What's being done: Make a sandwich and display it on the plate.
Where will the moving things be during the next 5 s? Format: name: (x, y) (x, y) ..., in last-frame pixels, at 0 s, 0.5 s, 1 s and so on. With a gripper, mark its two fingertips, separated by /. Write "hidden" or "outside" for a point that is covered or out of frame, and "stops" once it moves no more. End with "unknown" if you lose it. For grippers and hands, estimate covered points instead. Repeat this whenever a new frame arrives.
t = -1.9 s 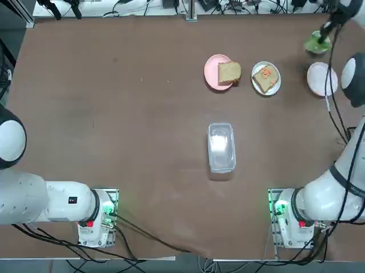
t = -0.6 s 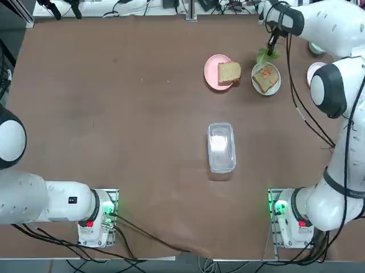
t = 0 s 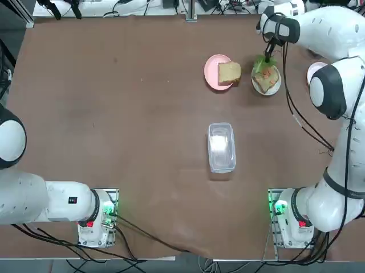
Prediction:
green lettuce leaf: (265, 63) (266, 68) (267, 70) (268, 73) stops
right gripper: (266, 61)/(267, 62) (267, 66)/(269, 67) (269, 68)/(270, 69) (269, 71)/(271, 71) (271, 65)/(272, 68) (276, 47)/(277, 52) (294, 26)/(307, 18) (293, 18)/(311, 12) (288, 13)/(308, 12) (270, 19)/(285, 24) (254, 33)/(267, 41)

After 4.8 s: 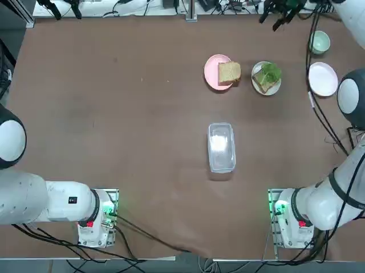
plain bread slice: (229, 73) (229, 73) (229, 73) (229, 73) (229, 73) (229, 73) (230, 73) (228, 73) (229, 69) (229, 63) (246, 59)
right gripper: (261, 22)/(274, 30) (248, 43)/(260, 51) (240, 58)/(252, 65) (238, 68)/(250, 73) (237, 71)/(248, 76) (235, 69)/(245, 75) (236, 71)/(242, 74) (237, 71)/(240, 72) (237, 66)/(240, 68) (238, 59)/(241, 61) (256, 52)/(258, 54)

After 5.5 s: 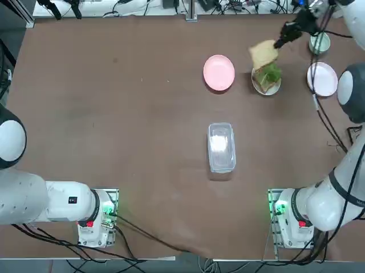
plain bread slice: (263, 55) (266, 59) (269, 64) (271, 67) (270, 67) (268, 68) (268, 68) (269, 69) (269, 70) (268, 72) (267, 73)
right gripper: (274, 46)/(276, 48) (276, 49)/(278, 52) (278, 53)/(280, 56) (279, 56)/(281, 59) (278, 57)/(280, 59) (277, 58)/(278, 60) (277, 58)/(278, 60) (277, 58)/(279, 61) (277, 60)/(279, 62) (277, 59)/(279, 63) (279, 56)/(282, 59)

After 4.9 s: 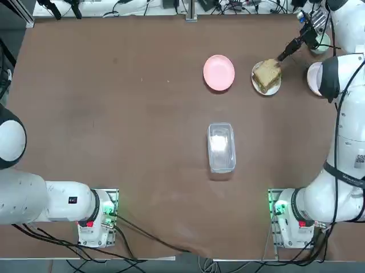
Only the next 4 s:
right gripper: (277, 58)/(280, 61) (283, 50)/(287, 53) (295, 33)/(302, 36) (305, 20)/(316, 22) (312, 11)/(326, 13) (311, 9)/(329, 11) (307, 13)/(327, 15) (308, 16)/(330, 19) (312, 18)/(334, 19)

